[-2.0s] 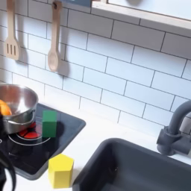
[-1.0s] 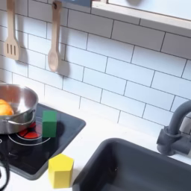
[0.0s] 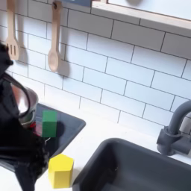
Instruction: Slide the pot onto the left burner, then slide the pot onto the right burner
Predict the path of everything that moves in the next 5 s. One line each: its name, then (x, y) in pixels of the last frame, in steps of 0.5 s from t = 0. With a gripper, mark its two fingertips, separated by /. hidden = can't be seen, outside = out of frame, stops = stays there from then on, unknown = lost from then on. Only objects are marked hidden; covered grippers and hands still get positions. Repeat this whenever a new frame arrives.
gripper: outside/(32, 179) outside/(31, 166) outside/(35, 159) (21, 144)/(56, 147) (56, 124)/(89, 127) (60, 110)/(90, 112) (44, 105)/(77, 107) (27, 109)/(60, 110) (22, 119)/(56, 121) (16, 118)/(49, 119) (5, 108)/(37, 107)

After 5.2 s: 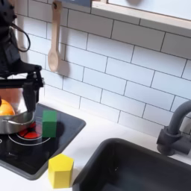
gripper: (1, 104)/(32, 103) outside/(21, 97) outside/(12, 90) outside/(3, 88) outside outside/(3, 95) outside/(11, 93) outside/(16, 94) outside/(18, 97) outside/(19, 104) outside/(19, 110)

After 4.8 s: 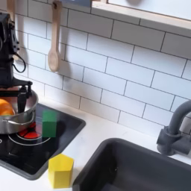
steel pot: (10, 109) (9, 109) (7, 110) (5, 110) (3, 109) (1, 109) (0, 107) (0, 105) (0, 104) stops
gripper: outside/(18, 107) outside/(20, 114) outside/(14, 107) outside/(4, 102) outside/(0, 100) outside outside outside outside outside outside

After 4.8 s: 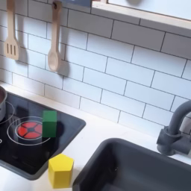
steel pot: (0, 102) (0, 104) (0, 106) (0, 110) (4, 114) (12, 115) (15, 116) stops
orange toy carrot: hidden hidden hidden (0, 113) (2, 114) (11, 116) (14, 117) (12, 116) (10, 117) stops
gripper: outside outside outside/(3, 104) outside/(10, 108) outside/(18, 115) (3, 120)/(28, 118) (5, 120)/(30, 118) (4, 118)/(30, 117) (5, 114)/(31, 112) (8, 110)/(33, 108) (10, 106)/(35, 104)

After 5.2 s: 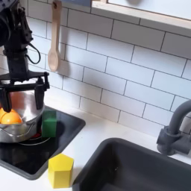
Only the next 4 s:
gripper: (10, 104)/(36, 102) (8, 103)/(35, 100) (6, 112)/(36, 111) (3, 126)/(35, 126) (2, 135)/(35, 135) outside/(34, 145) outside/(32, 148) stops

